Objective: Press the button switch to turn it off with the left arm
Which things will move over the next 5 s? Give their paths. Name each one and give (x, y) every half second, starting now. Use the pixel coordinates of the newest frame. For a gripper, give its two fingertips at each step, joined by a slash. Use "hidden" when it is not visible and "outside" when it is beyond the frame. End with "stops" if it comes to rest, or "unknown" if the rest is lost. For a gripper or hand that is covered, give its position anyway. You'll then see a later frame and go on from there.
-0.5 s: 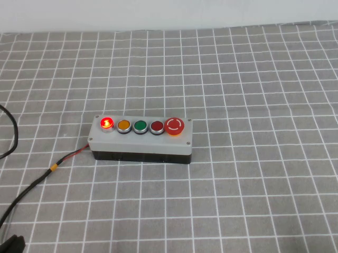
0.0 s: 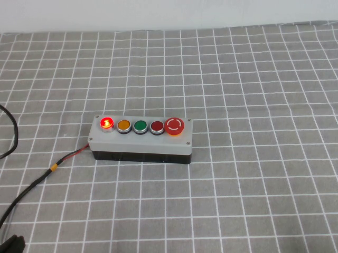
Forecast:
robot's left gripper: (20, 246)/(20, 246) (20, 246)/(20, 246) (23, 242)/(23, 242) (8, 214)/(8, 214) (37, 190)/(37, 190) (78, 130)/(78, 130) (101, 113)/(101, 113) (109, 120)/(109, 120) (106, 121)/(106, 121) (102, 108)/(102, 108) (44, 96)/(44, 96)

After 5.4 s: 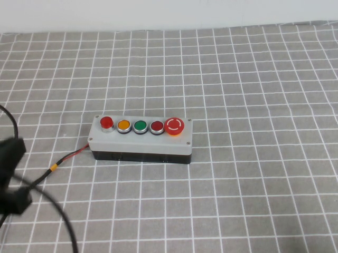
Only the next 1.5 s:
robot's left gripper: (21, 145)/(21, 145) (31, 177)/(31, 177) outside outside

